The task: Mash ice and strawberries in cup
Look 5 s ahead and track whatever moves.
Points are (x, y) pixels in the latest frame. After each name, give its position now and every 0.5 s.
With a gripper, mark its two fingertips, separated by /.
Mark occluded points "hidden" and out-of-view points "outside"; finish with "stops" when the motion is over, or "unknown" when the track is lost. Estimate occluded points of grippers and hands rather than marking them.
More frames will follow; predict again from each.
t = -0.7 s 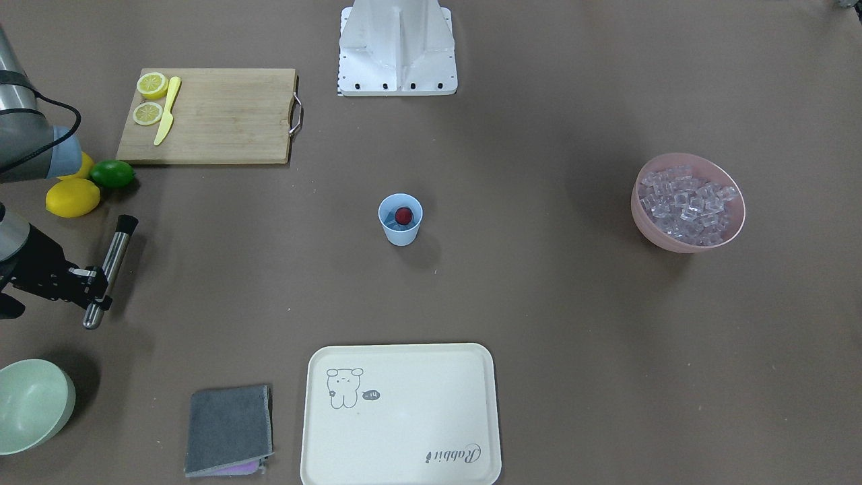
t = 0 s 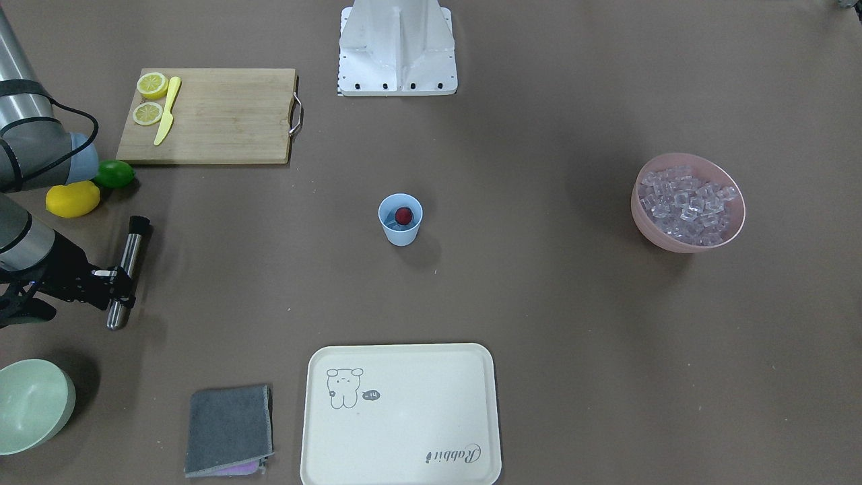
robot's right gripper: (131, 305)/(114, 306) (117, 302)/(71, 306) (14, 304)/outside outside outside outside outside outside stops

